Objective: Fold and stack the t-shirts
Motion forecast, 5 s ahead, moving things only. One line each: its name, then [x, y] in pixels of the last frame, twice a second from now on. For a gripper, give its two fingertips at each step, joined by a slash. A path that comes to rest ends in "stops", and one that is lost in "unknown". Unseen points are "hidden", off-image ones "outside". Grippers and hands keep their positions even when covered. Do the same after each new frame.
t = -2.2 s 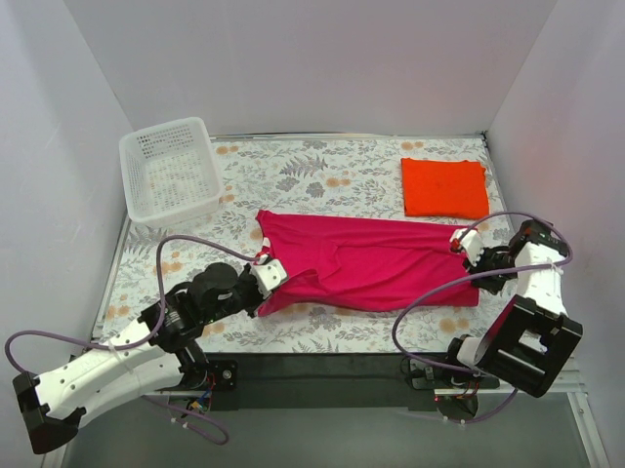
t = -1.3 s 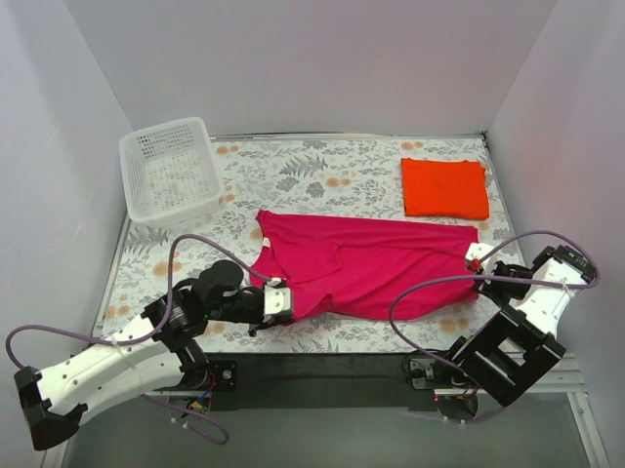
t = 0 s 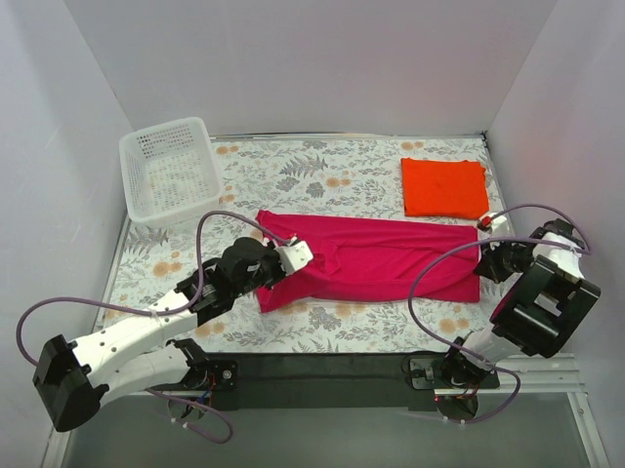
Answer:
robot's left gripper: [289, 257]/[291, 260] [289, 232]/[291, 235] [289, 225]/[292, 228] [290, 222]/[292, 225] [290, 221]/[292, 224] [292, 221]/[294, 224] [288, 229]/[290, 233] [278, 263]/[280, 267] [276, 300]/[276, 304] [279, 299]/[279, 303] [286, 305]/[285, 309]
robot's right gripper: [474, 271]/[475, 271] [468, 262]/[469, 261] [466, 259]/[467, 258] [465, 258]/[466, 257] [466, 254]/[467, 254] [465, 257]/[466, 257] [476, 260]/[477, 259] [473, 291]/[473, 289] [472, 310]/[472, 308] [467, 325]/[467, 324] [473, 308]/[474, 307]

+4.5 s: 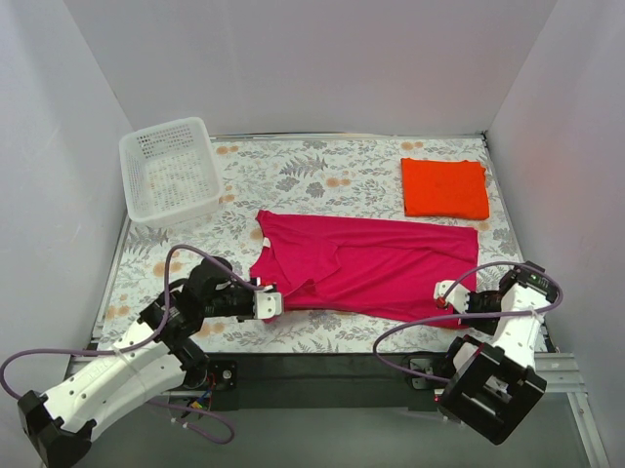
magenta t-shirt: [365, 267] [365, 266] [364, 265] [364, 264] [364, 261] [365, 258] [365, 256] stops
robot's left gripper: [279, 299]/[279, 303] [286, 305]/[285, 309] [294, 286]/[294, 289] [294, 273]/[294, 277] [299, 256]/[298, 260] [304, 239]/[304, 242] [304, 226]/[304, 230] [301, 216]/[302, 220] stops
robot's right gripper: [467, 325]/[467, 324] [473, 308]/[474, 307] [469, 291]/[470, 290] [471, 282]/[472, 281] [470, 280]/[471, 279] [469, 278]/[470, 277] [468, 272]/[469, 272] [469, 268]/[470, 267] [469, 266]/[470, 265] [471, 264]/[472, 263] [469, 264]/[475, 261]

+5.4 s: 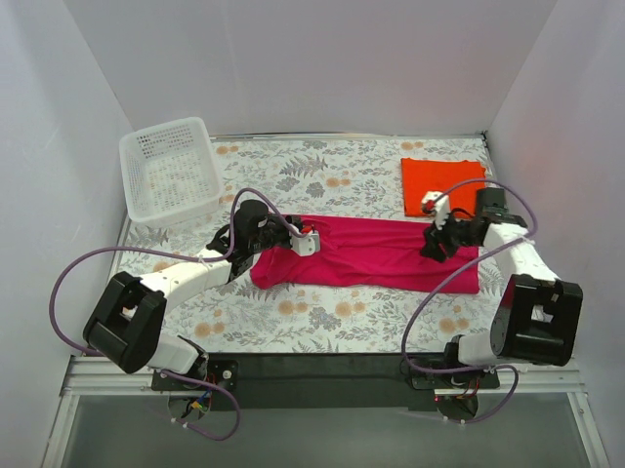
robot's left gripper: [300, 217]/[300, 221] [300, 217]/[300, 221] [300, 219]/[300, 222] [287, 207]/[299, 234] [277, 254]/[285, 281] [272, 275]/[278, 294] [271, 278]/[272, 282] [261, 270]/[263, 273] [258, 264]/[259, 267] [261, 260]/[262, 263] [258, 284]/[259, 287]
robot's right gripper: [418, 253]/[425, 241] [340, 228]/[345, 218] [324, 234]/[327, 228] [326, 231]/[327, 230] [334, 225]/[334, 224] [333, 226]/[333, 225] [332, 227]/[332, 226] [341, 224]/[341, 223] [342, 224]/[342, 224] [341, 224]/[341, 224] [336, 227]/[336, 227]

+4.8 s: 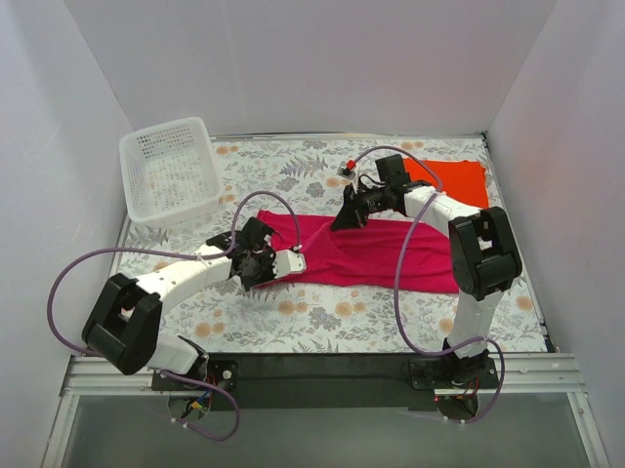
robot's left gripper: [260, 280]/[260, 283] [260, 281]/[261, 284] [263, 276]/[264, 279] [264, 259]/[269, 271] [284, 234]/[291, 247] [310, 235]/[315, 246] [325, 246]/[328, 255] [329, 256]/[330, 260] [328, 253]/[329, 256] [330, 251]/[335, 261] [330, 252]/[334, 259]
robot's right gripper: [331, 227]/[331, 227] [345, 233]/[345, 232] [348, 241]/[349, 241] [348, 242]/[348, 242] [347, 274]/[346, 273] [352, 290]/[352, 289] stops

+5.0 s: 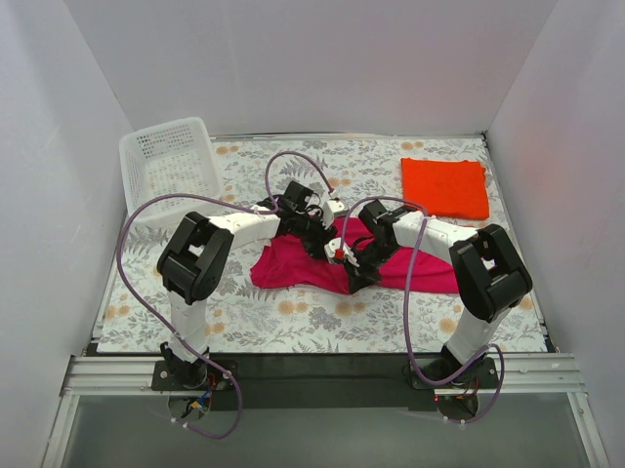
robot's left gripper: [330, 252]/[334, 260] [329, 252]/[334, 261] [328, 257]/[329, 259] [316, 233]/[317, 235] [305, 218]/[307, 220] [299, 204]/[301, 206] [295, 196]/[298, 198] [293, 207]/[295, 209] [272, 185]/[299, 201] [245, 273]/[272, 262] [249, 284]/[269, 269]
robot's right gripper: [349, 293]/[349, 292] [349, 294]/[348, 292] [350, 292]/[349, 291] [345, 266]/[345, 265] [344, 239]/[344, 238] [338, 231]/[338, 230] [335, 227]/[336, 226] [341, 221]/[347, 214] [374, 216]/[386, 201] [451, 233]/[474, 226] [468, 274]/[486, 270]

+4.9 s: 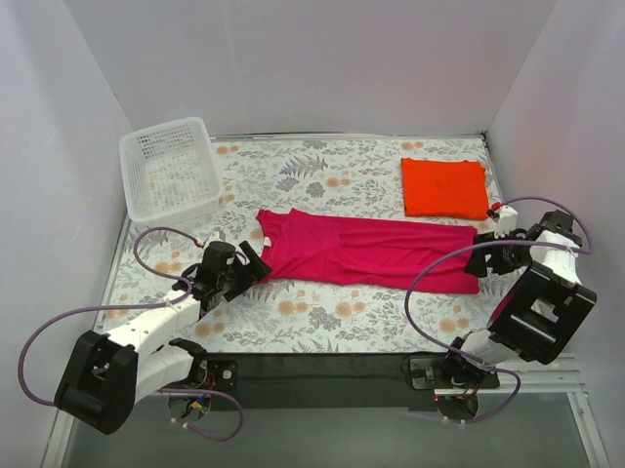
magenta t-shirt: [364, 251] [364, 251] [364, 251] [364, 251] [364, 251] [360, 251] [356, 252] [354, 253] [353, 257] [351, 265] [351, 268]
robot's left gripper: [247, 285]/[270, 269] [253, 282]/[265, 274] [249, 282]/[263, 272] [247, 279]/[259, 268] [254, 280]/[259, 275] [247, 267]/[249, 265] [240, 265]/[242, 263] [239, 265]/[241, 263] [230, 262]/[232, 260] [228, 268]/[230, 266] [229, 268]/[232, 265]
robot's right gripper: [466, 270]/[485, 265] [472, 282]/[489, 278] [473, 289]/[488, 285] [472, 291]/[487, 287] [470, 293]/[484, 290] [468, 294]/[482, 291] [452, 293]/[462, 288] [455, 297]/[457, 297] [467, 298]/[468, 297] [463, 315]/[464, 315] [464, 318]/[467, 315]

